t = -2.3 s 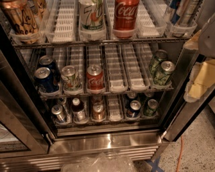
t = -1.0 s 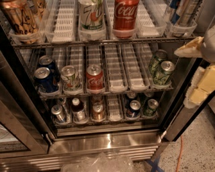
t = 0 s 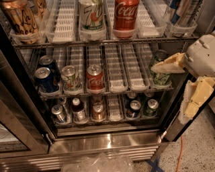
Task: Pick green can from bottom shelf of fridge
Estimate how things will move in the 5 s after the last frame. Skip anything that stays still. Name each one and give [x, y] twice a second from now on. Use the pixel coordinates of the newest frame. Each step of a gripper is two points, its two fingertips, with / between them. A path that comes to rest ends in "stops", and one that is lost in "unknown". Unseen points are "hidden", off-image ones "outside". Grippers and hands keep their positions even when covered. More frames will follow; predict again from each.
robot gripper: [152, 69]/[181, 122] [150, 69]/[176, 121] [148, 75]/[171, 130] [144, 84]/[165, 140] [134, 99]/[153, 158] [133, 101]/[153, 159] [132, 107]/[151, 165] [132, 118]/[151, 171] [132, 123]/[152, 171] [123, 126]/[143, 171] [118, 130]/[134, 171]

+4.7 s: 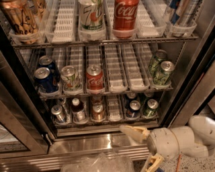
robot gripper: [120, 128]/[139, 171] [117, 130]/[134, 171] [117, 130]/[133, 171] [119, 128]/[130, 171] [120, 126]/[127, 170] [123, 125]/[124, 167] [129, 124]/[121, 161] [129, 124]/[119, 159] [131, 124]/[118, 156] [133, 124]/[117, 153] [135, 124]/[116, 150]

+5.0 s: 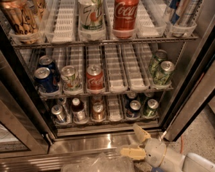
robot gripper: [135, 124]/[116, 150] [135, 123]/[112, 144] [136, 124]/[112, 143] [142, 123]/[116, 138] [147, 123]/[120, 133] [153, 122]/[122, 134] [158, 122]/[125, 134] [158, 118]/[123, 130] [153, 115]/[119, 125] [154, 115]/[120, 125] [155, 116]/[120, 124]

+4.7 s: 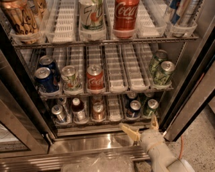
robot gripper: [154, 115]/[120, 125] [155, 116]/[121, 124] [156, 117]/[121, 123] [156, 117]/[123, 123] [156, 117]/[126, 121] [157, 116]/[129, 118] [157, 115]/[131, 116] [158, 114]/[131, 114] [156, 113]/[136, 113] [156, 113]/[143, 112] [159, 112]/[142, 111]

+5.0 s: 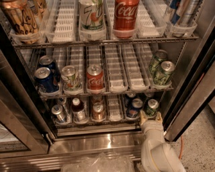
robot gripper: [159, 112]/[142, 111] [158, 111]/[141, 110] [158, 110]/[141, 108] [158, 108]/[141, 107] [157, 107]/[141, 105] [157, 105]/[141, 104] [157, 105]/[141, 104] [157, 105]/[141, 104] [157, 105]/[141, 104] [158, 106]/[142, 104] [159, 106]/[143, 104]

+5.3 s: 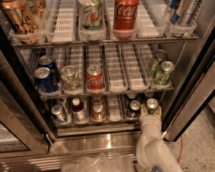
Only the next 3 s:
green soda can: [151, 107] [152, 111] [153, 115] [152, 116] [151, 118] [149, 121] [148, 123]
green soda can: [147, 99] [149, 103] [150, 107] stops
robot gripper: [159, 106]/[143, 104] [161, 110]/[144, 109] [162, 114]/[144, 113] [162, 115]/[143, 115] [160, 118]/[142, 117] [158, 120]/[140, 120] [157, 122]/[138, 122]

